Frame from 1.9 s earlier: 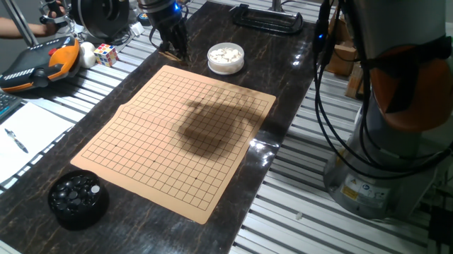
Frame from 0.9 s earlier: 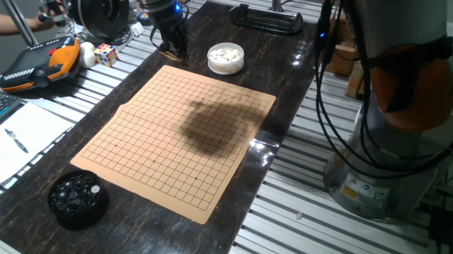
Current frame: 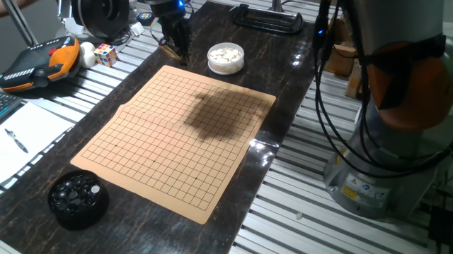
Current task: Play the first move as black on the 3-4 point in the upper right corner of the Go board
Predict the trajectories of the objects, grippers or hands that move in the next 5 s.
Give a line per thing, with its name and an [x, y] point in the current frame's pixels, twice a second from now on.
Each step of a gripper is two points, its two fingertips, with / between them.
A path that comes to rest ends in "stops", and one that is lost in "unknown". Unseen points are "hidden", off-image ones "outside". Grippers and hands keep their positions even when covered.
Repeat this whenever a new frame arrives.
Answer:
gripper: [185, 65]/[185, 65] [183, 66]/[183, 66] [166, 75]/[166, 75] [159, 89]/[159, 89] [146, 104]/[146, 104] [133, 116]/[133, 116] [134, 116]/[134, 116] [134, 116]/[134, 116] [134, 117]/[134, 117] [116, 131]/[122, 127] [98, 144]/[105, 141]

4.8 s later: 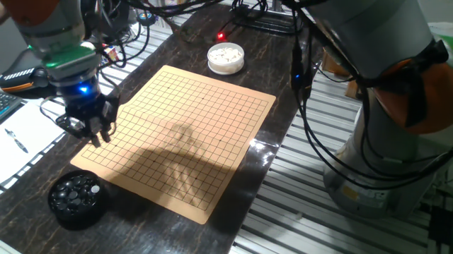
gripper: [100, 143]/[107, 139] [96, 148]/[98, 147] [97, 148]/[97, 148] [97, 148]/[97, 148] [80, 165]/[94, 160] [72, 171]/[87, 167] [65, 180]/[80, 178] [65, 186]/[79, 185] [65, 187]/[80, 186] [67, 190]/[81, 188] [67, 191]/[81, 190]

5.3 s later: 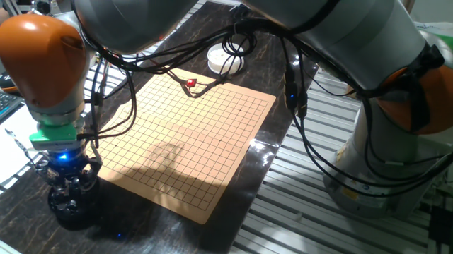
gripper: [68, 191]/[79, 190] [65, 192]/[78, 190] [64, 193]/[78, 192] [68, 193]/[75, 193] [70, 192]/[70, 192] [69, 188]/[69, 188] [64, 188]/[73, 187] [60, 186]/[76, 185] [61, 188]/[76, 187] [63, 189]/[74, 189] [69, 189]/[69, 189]

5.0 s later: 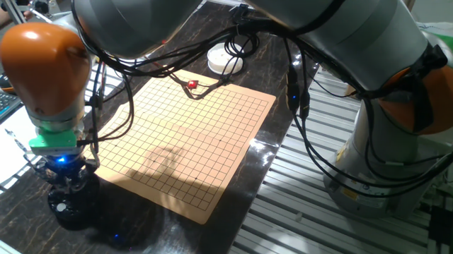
black Go stone: [72, 198] [72, 195] [71, 193] [71, 189] [71, 184] [72, 179] [75, 170] [77, 162] [83, 157] [89, 153] [99, 148]
gripper: [69, 189]/[69, 189] [68, 187]/[68, 187] [68, 186]/[68, 186] [69, 184]/[69, 184] [68, 178]/[68, 178] [68, 174]/[68, 174] [69, 168]/[69, 168] [73, 155]/[73, 155] [78, 150]/[78, 150] [83, 147]/[83, 147] [92, 143]/[92, 143]

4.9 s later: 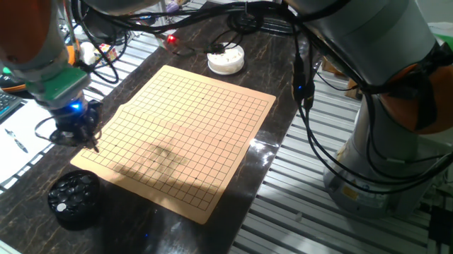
black Go stone: [96, 150] [108, 145] [115, 143] [120, 143] stops
gripper: [92, 143]/[92, 143] [104, 139]/[104, 139] [110, 138]/[110, 138] [114, 139]/[114, 139] stops

